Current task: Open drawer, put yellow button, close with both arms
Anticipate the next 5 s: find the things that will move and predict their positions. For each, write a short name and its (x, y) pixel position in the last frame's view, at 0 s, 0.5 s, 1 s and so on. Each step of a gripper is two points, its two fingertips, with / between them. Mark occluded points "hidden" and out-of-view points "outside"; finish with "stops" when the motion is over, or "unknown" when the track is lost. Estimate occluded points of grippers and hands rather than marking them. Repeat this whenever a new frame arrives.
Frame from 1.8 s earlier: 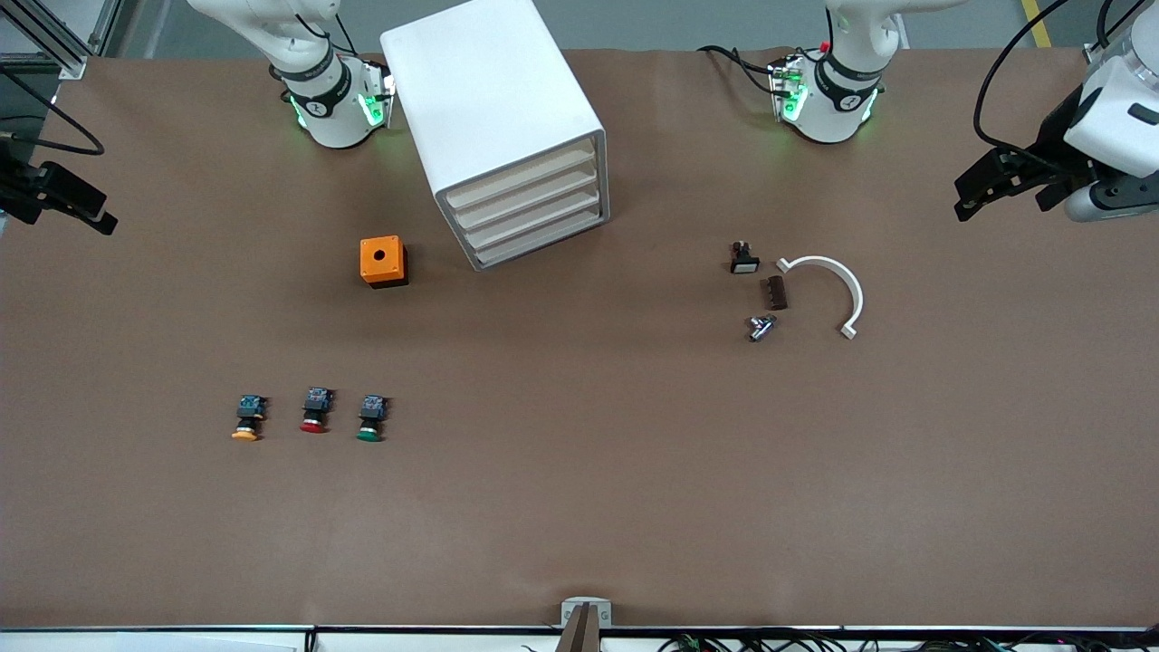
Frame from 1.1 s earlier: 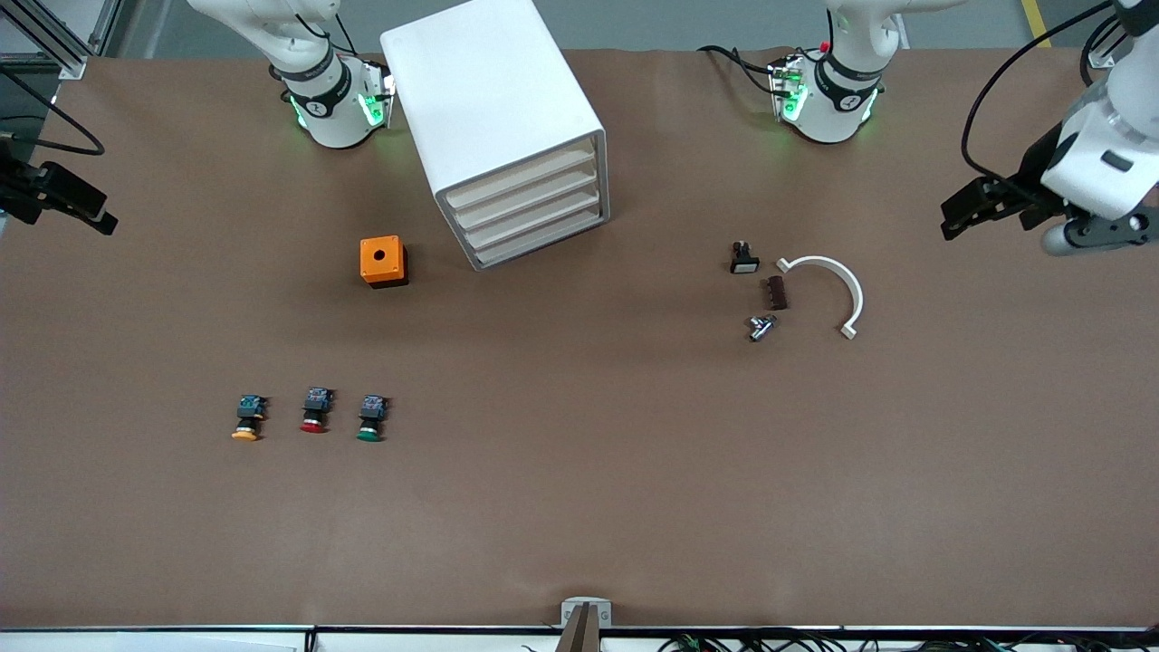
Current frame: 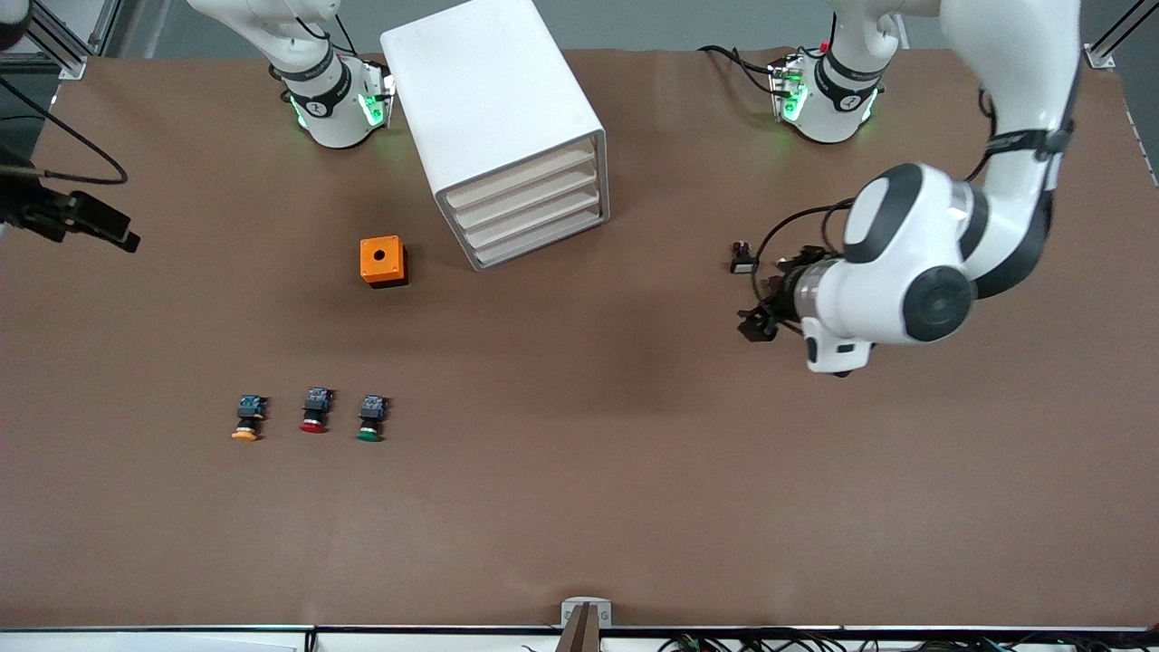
yellow push button: (248, 417) (248, 417) (248, 417) (248, 417) (248, 417) (248, 417) (244, 423) (228, 415) (225, 388) (298, 345) (377, 308)
white drawer: (498, 120) (498, 120) (498, 120) (498, 120) (498, 120) (498, 120) (498, 120) (499, 122) (513, 150) (533, 192) (535, 199)
robot's left gripper: (740, 315)/(775, 270) (663, 315)/(674, 264) (626, 297)/(627, 246) (605, 288)/(600, 245) (567, 256)/(560, 221) (549, 211)/(542, 183) (543, 185)/(538, 162) (546, 173)/(544, 168) (570, 211)/(569, 205) (597, 254)/(596, 248) (626, 289)/(625, 262)
robot's right gripper: (68, 238)/(135, 248) (135, 322)/(193, 331) (196, 375)/(246, 384) (223, 395)/(268, 404) (221, 395)/(263, 403) (241, 399)/(261, 402) (238, 404)/(257, 407) (219, 394)/(239, 397) (225, 362)/(247, 369) (307, 312)/(327, 327) (402, 265)/(416, 286)

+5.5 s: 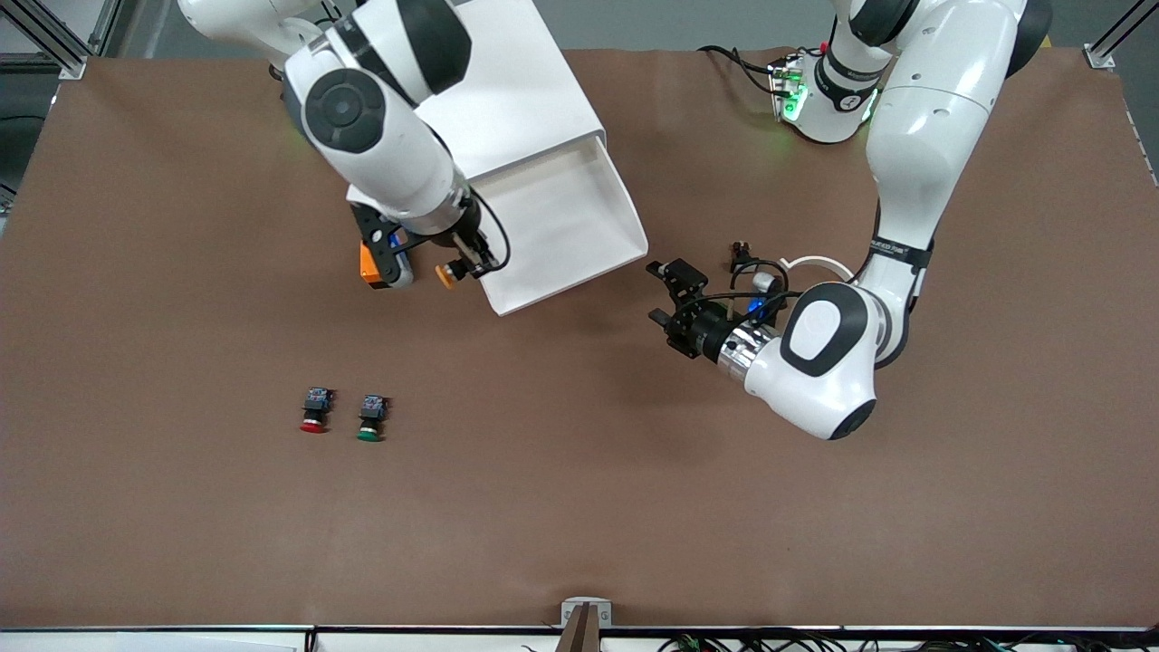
yellow push button: (462, 268) (503, 272) (545, 275) (547, 274) (547, 273) (540, 265) (516, 210) (504, 185) stops
white drawer: (538, 206) (538, 206) (538, 206) (538, 206) (538, 206) (531, 196) (509, 145) (499, 121) stops
robot's left gripper: (653, 311)/(650, 267) (705, 331)/(704, 282) (726, 337)/(737, 282) (707, 322)/(733, 272) (642, 311)/(688, 281) (574, 284)/(625, 269) (540, 231)/(590, 219) (527, 205)/(576, 195) (560, 260)/(608, 239) (630, 324)/(681, 297) (735, 353)/(791, 321)
robot's right gripper: (482, 241)/(493, 263) (540, 236)/(548, 258) (560, 254)/(566, 275) (553, 250)/(562, 293) (464, 265)/(490, 317) (295, 282)/(335, 328) (165, 292)/(220, 322) (80, 287)/(145, 303) (38, 249)/(108, 262) (32, 220)/(103, 231) (17, 229)/(88, 241)

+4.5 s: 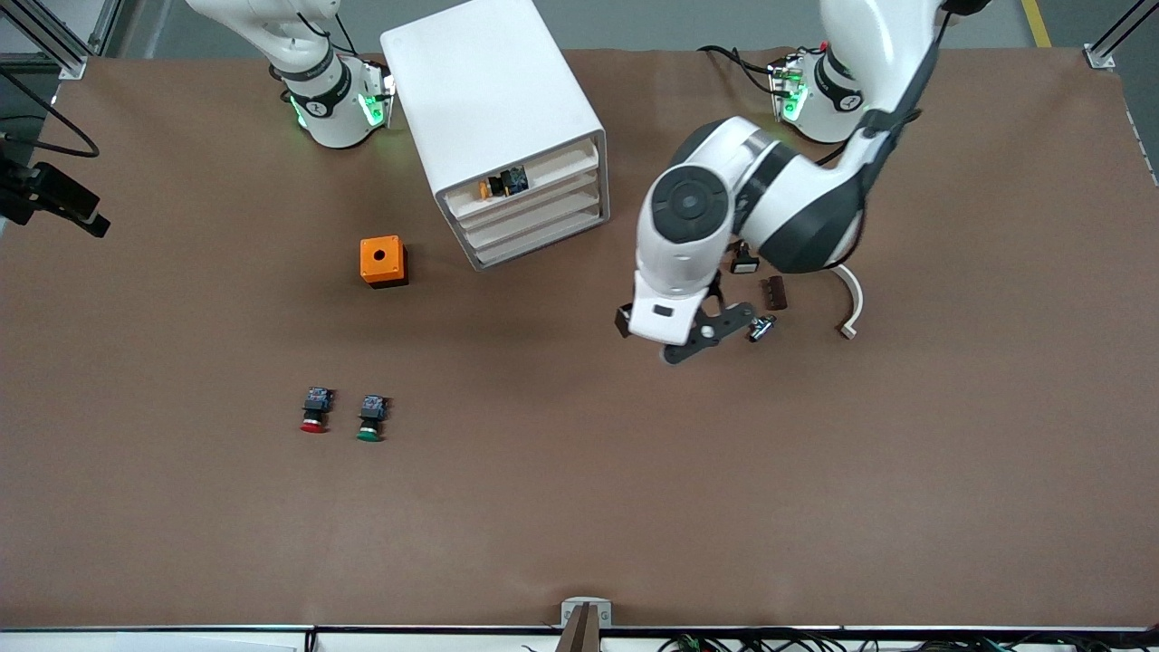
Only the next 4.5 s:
robot's left gripper: (636, 327)/(687, 299) (746, 354)/(803, 323) (892, 306)/(960, 275) (974, 265)/(1055, 249) (1001, 224)/(1083, 215) (1002, 220)/(1084, 213) (1001, 218)/(1084, 215) (994, 204)/(1075, 201) (1001, 195)/(1083, 190) (980, 193)/(1060, 191)
robot's right gripper: (32, 219)/(103, 231) (16, 232)/(88, 244) (11, 265)/(83, 278) (11, 261)/(85, 274) (8, 260)/(82, 272) (0, 250)/(74, 263) stops

